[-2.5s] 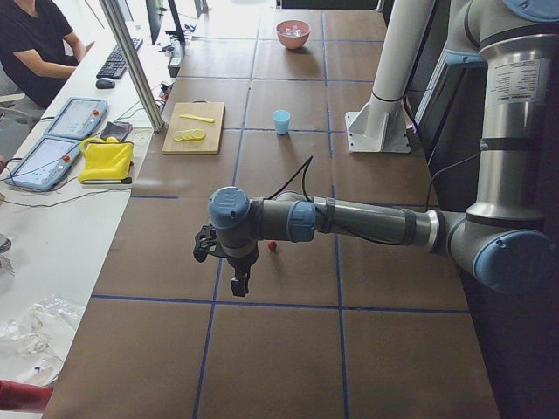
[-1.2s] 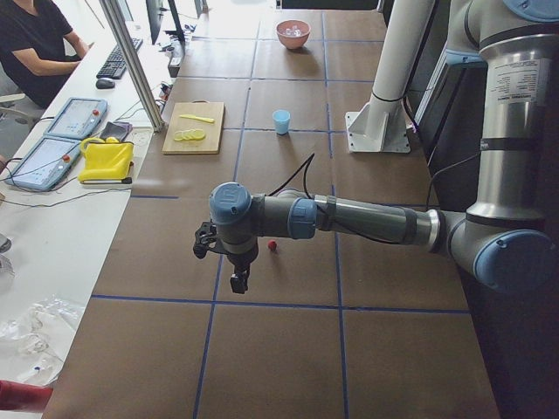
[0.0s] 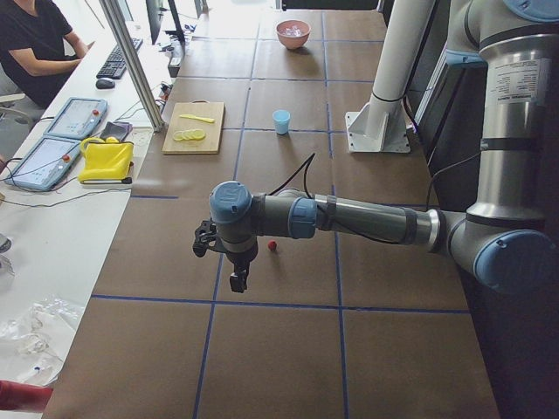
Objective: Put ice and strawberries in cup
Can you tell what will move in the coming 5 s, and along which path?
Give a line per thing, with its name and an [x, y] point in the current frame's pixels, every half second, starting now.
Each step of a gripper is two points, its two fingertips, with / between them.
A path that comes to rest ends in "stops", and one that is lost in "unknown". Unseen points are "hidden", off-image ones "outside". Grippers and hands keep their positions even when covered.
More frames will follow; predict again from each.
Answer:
left gripper: [238, 292]/[241, 278] [237, 288]/[241, 275] [237, 286]/[241, 273] [238, 284]/[241, 271] [238, 283]/[241, 270] [238, 282]/[242, 269] [238, 281]/[242, 268] [240, 279]/[244, 266] [242, 277]/[246, 264] stops
right gripper: outside [290, 21]/[296, 17] [292, 25]/[299, 20] [295, 29]/[302, 24] [295, 30]/[302, 26] [295, 32]/[302, 28] [294, 34]/[301, 30] [294, 33]/[300, 31] [294, 32]/[298, 31] [293, 34]/[295, 33] [288, 52]/[292, 51]

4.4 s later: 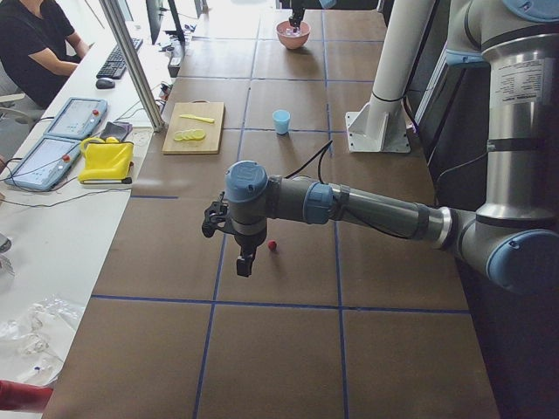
right gripper: [293, 31]/[296, 31] [289, 49]/[292, 48] [285, 67]/[288, 66] [280, 87]/[285, 86] [276, 111]/[281, 109] [275, 108]/[282, 105] [274, 106]/[283, 101] [273, 96]/[283, 91] [278, 69]/[285, 65] [287, 33]/[290, 29] [291, 30]/[293, 26]

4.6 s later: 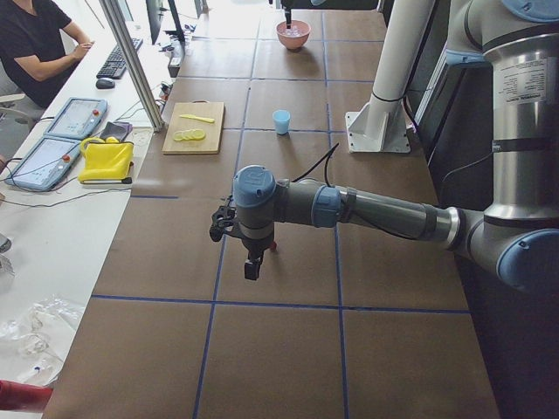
right gripper: [288, 29]/[290, 24] [291, 30]/[293, 26] [294, 31]/[296, 28] [296, 32]/[298, 29] [296, 32]/[297, 30] [296, 32]/[297, 30] [296, 32]/[297, 31] [295, 32]/[296, 31] [293, 32]/[294, 31] [291, 66]/[293, 64] [288, 98]/[291, 96]

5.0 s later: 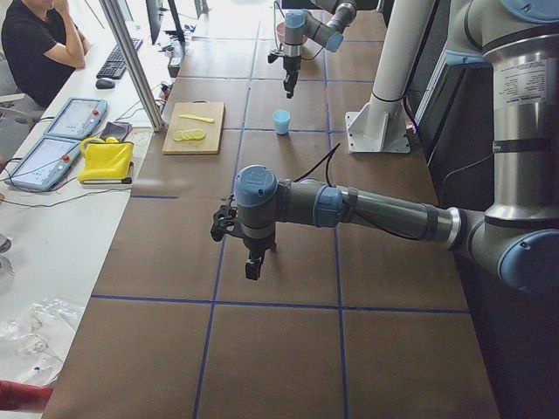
right gripper: [288, 98]/[291, 96] [285, 104]/[288, 102] [282, 110]/[286, 107] [280, 107]/[284, 104] [283, 77]/[286, 73] [286, 46]/[288, 42] [288, 37]/[290, 33] stops

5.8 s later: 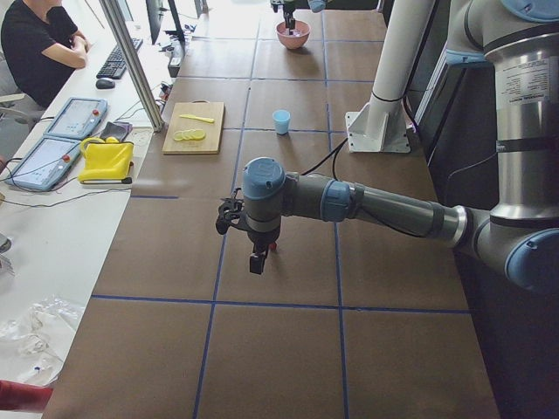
left gripper: [256, 273]/[259, 260] [256, 273]/[259, 260] [256, 274]/[260, 261] [256, 274]/[260, 261] [257, 275]/[260, 262] [257, 275]/[260, 261] [257, 274]/[260, 261] [256, 272]/[260, 260] [255, 271]/[259, 258] [257, 268]/[260, 256] [262, 264]/[265, 253]
right gripper: [291, 35]/[293, 32] [290, 34]/[291, 32] [289, 44]/[291, 43] [289, 62]/[290, 61] [288, 80]/[290, 79] [286, 97]/[288, 95] [282, 114]/[285, 111] [278, 104]/[282, 100] [273, 91]/[278, 86] [271, 78]/[276, 72] [273, 65]/[277, 59]

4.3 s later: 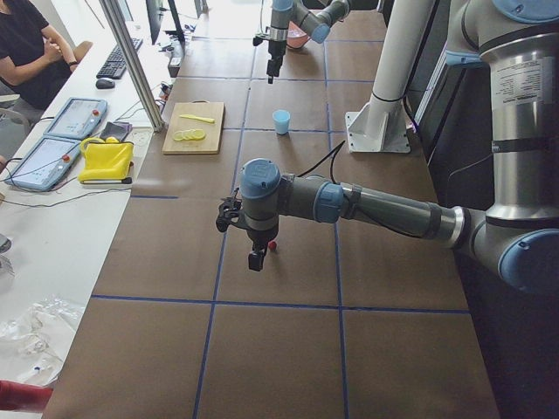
left gripper: [255, 270]/[259, 258] [260, 265]/[263, 255] [264, 261]/[267, 252] [269, 257]/[271, 249] [269, 253]/[271, 247] [270, 250]/[271, 245] [269, 236]/[270, 232] [266, 179]/[267, 176] [270, 154]/[271, 151] [275, 136]/[276, 133] [281, 118]/[281, 116]
right gripper: [270, 84]/[276, 78] [272, 71]/[277, 65] [274, 57]/[278, 52] [276, 44]/[279, 40] [276, 44]/[279, 39] [276, 44]/[279, 39] [276, 43]/[279, 39] [276, 40]/[279, 35] stops

